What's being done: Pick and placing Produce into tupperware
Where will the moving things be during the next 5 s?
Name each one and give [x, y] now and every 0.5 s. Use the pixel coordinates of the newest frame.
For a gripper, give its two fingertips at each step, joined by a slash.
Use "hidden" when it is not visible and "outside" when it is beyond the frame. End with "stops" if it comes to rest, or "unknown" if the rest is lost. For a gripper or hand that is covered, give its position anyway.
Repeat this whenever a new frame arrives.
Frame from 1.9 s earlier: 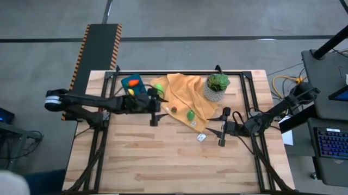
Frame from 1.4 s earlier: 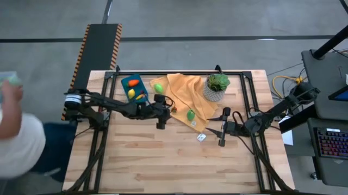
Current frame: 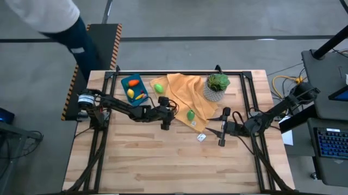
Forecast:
red toy strawberry: [174, 110] [174, 110] [174, 110] [174, 110] [174, 110] [174, 110] [174, 110] [174, 110] [174, 109] [176, 107] [172, 100]
robot's left gripper: [175, 107]/[175, 116] [175, 107]/[175, 116] [174, 107]/[175, 116] [175, 110]/[175, 116] [175, 110]/[175, 116] [174, 108]/[175, 115] [174, 109]/[175, 113] [175, 111]/[175, 112] [175, 111]/[175, 111] [178, 109]/[178, 109] [171, 97]/[171, 97]

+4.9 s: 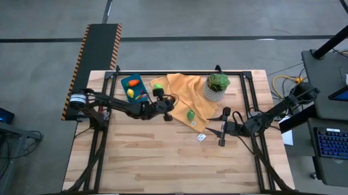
robot's left gripper: [174, 99]/[174, 99] [157, 86]/[157, 86] [141, 79]/[141, 79] [137, 83]/[137, 83] [138, 88]/[138, 88] [139, 89]/[139, 89] [140, 88]/[140, 89] [136, 84]/[142, 89] [156, 87]/[159, 94] [174, 104]/[172, 112] [180, 103]/[180, 111]

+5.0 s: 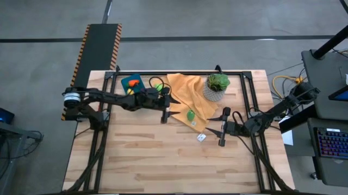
dark green toy vegetable: [191, 115] [191, 115] [191, 115] [191, 115] [191, 115] [191, 115] [191, 115] [191, 115] [191, 115] [190, 111] [180, 101]
robot's left gripper: [180, 103]/[180, 111] [180, 101]/[180, 112] [181, 103]/[180, 117] [186, 106]/[186, 119] [188, 107]/[189, 119] [190, 107]/[191, 119] [193, 108]/[194, 119] [192, 109]/[193, 119] [192, 111]/[193, 117] [193, 109]/[193, 115] [182, 96]/[184, 103]

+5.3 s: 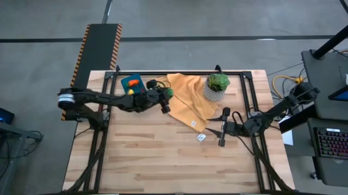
dark green toy vegetable: [170, 93] [147, 81] [139, 80] hidden hidden hidden hidden hidden [132, 89] stops
robot's left gripper: [169, 88]/[172, 94] [145, 77]/[150, 81] [134, 76]/[139, 79] [134, 82]/[139, 85] [133, 82]/[140, 86] [135, 80]/[144, 86] [155, 82]/[158, 94] [153, 75]/[156, 87] [155, 77]/[152, 89] [147, 72]/[143, 83] [160, 86]/[156, 97]

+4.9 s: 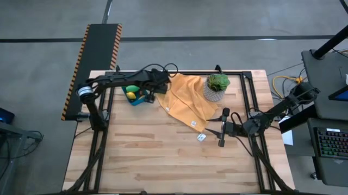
robot's left gripper: [156, 81]/[152, 93] [164, 84]/[158, 96] [161, 82]/[156, 93] [161, 83]/[156, 94] [161, 82]/[156, 93] [160, 84]/[156, 91] [161, 84]/[159, 89] [156, 79]/[154, 86] [148, 76]/[148, 83] [134, 79]/[135, 86] [133, 80]/[133, 87]

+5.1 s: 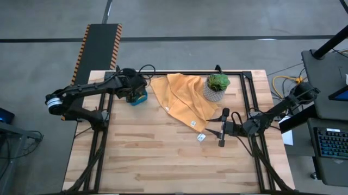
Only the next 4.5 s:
robot's left gripper: [133, 79]/[133, 87] [134, 79]/[135, 89] [153, 81]/[153, 93] [138, 94]/[139, 103] [131, 103]/[131, 103] [132, 103]/[132, 103] [133, 103]/[133, 103] [133, 103]/[133, 103] [133, 103]/[133, 103] [134, 109]/[134, 109]
robot's right gripper: [205, 128]/[206, 121] [205, 128]/[206, 121] [205, 128]/[206, 121] [207, 123]/[208, 116] [209, 131]/[209, 130] [208, 117]/[208, 117] [218, 121]/[218, 121] [220, 116]/[220, 116] [218, 117]/[218, 117] [217, 111]/[217, 111]

